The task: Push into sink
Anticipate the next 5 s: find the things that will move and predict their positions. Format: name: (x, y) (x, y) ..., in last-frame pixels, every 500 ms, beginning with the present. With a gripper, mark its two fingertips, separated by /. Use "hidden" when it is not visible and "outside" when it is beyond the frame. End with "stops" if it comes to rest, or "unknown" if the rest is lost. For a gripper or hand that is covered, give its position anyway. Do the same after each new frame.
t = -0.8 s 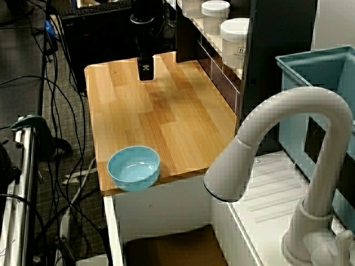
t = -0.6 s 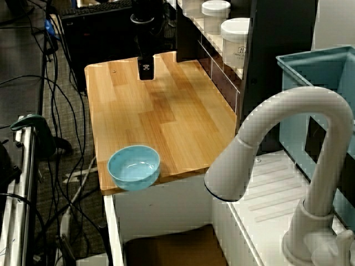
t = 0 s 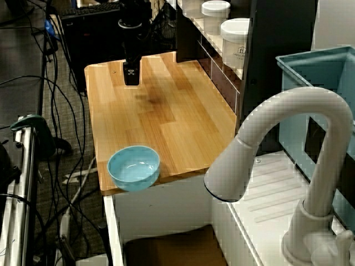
light blue bowl: (134, 168) (134, 168) (134, 168) (134, 168) (134, 168) (134, 168) (134, 168) (134, 168) (142, 168) (156, 178) (185, 233)
black robot gripper: (132, 84)/(134, 69) (120, 93)/(125, 77) (107, 103)/(116, 85) (95, 113)/(108, 94) (87, 126)/(105, 107) (90, 146)/(110, 125) (94, 161)/(116, 139) (101, 168)/(122, 145) (112, 172)/(130, 149) (124, 177)/(139, 154) (141, 182)/(157, 160)

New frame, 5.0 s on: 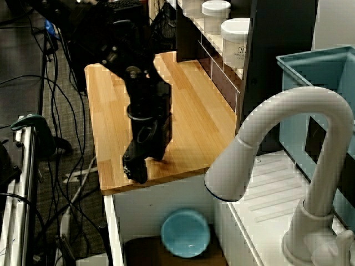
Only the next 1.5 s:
light blue bowl: (185, 233) (195, 238) stops
black robot gripper: (141, 182)/(157, 160) (139, 175)/(156, 153) (139, 166)/(156, 143) (139, 163)/(155, 140)

